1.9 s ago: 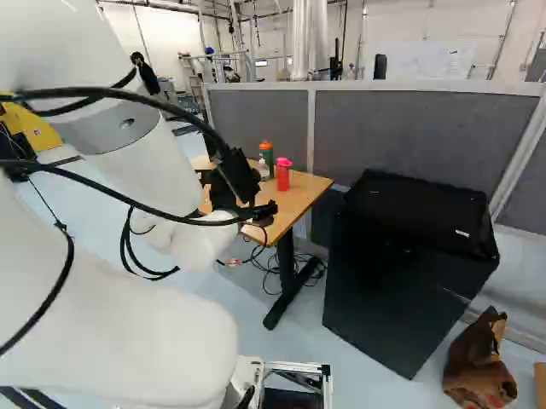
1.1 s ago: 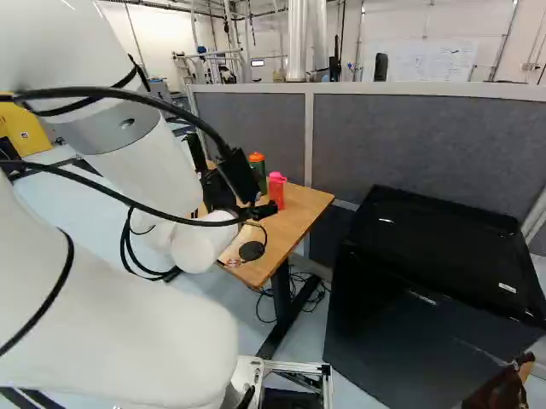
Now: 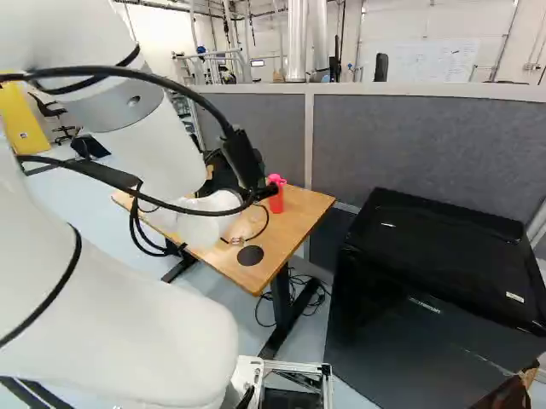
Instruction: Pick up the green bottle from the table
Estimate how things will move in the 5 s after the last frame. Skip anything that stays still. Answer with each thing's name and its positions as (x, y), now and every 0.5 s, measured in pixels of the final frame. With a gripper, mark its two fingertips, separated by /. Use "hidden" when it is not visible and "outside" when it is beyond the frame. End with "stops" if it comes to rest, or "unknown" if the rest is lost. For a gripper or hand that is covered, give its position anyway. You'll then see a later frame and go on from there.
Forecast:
robot gripper: (229, 187)/(260, 184) (233, 170)/(262, 168) (236, 158)/(264, 156) (238, 152)/(265, 151) (240, 148)/(266, 147) (242, 150)/(266, 149) (243, 153)/(267, 152) (244, 157)/(268, 155) (245, 161)/(269, 158) (246, 164)/(269, 161) (246, 167)/(269, 164)

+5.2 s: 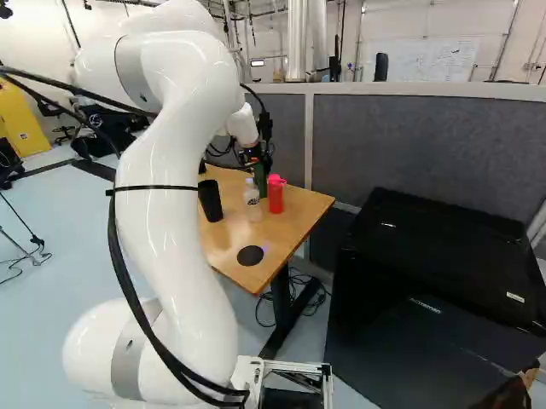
green bottle with orange cap: (257, 176) (257, 175) (254, 172) (253, 167) (252, 161) (250, 153) (248, 143) (247, 138) (247, 135) (246, 137) (245, 139)
robot gripper: (247, 168)/(269, 165) (248, 166)/(265, 164) (246, 163)/(264, 160) (243, 158)/(262, 155) (241, 151)/(261, 148) (240, 141)/(260, 139) (237, 132)/(258, 129) (236, 126)/(257, 123) stops

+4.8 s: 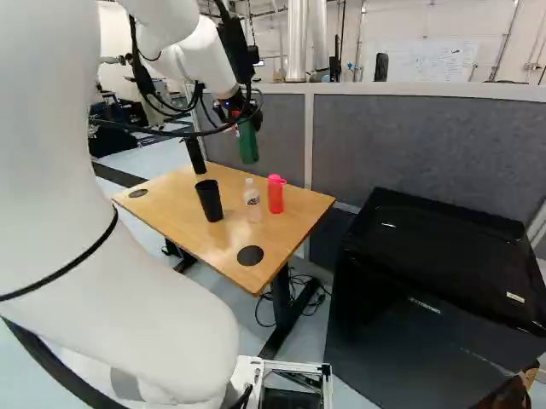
green bottle with orange cap: (246, 138) (244, 140) (243, 142) (243, 142) (243, 142) (243, 142) (243, 143) (244, 147) (246, 156) (249, 168) (251, 182)
robot gripper: (233, 125)/(256, 122) (231, 128)/(255, 124) (231, 129)/(255, 125) (230, 130)/(254, 126) (230, 130)/(254, 126) (230, 130)/(254, 126) (230, 131)/(254, 127) (232, 136)/(255, 132) (233, 146)/(257, 142) (236, 159)/(259, 156) (238, 175)/(260, 171)

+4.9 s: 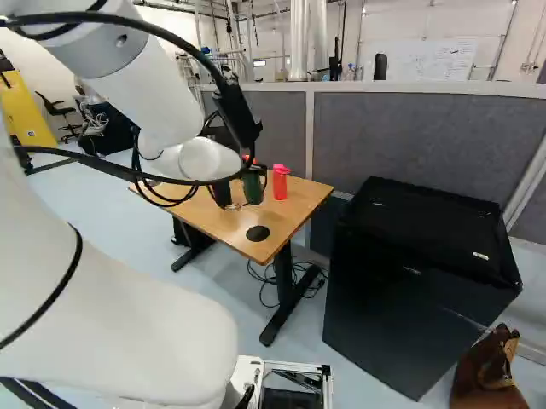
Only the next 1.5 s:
green bottle with orange cap: (251, 180) (251, 193) (252, 205) (252, 214)
robot gripper: (238, 172)/(260, 169) (238, 186)/(260, 182) (238, 199)/(260, 196) (238, 209)/(260, 205)

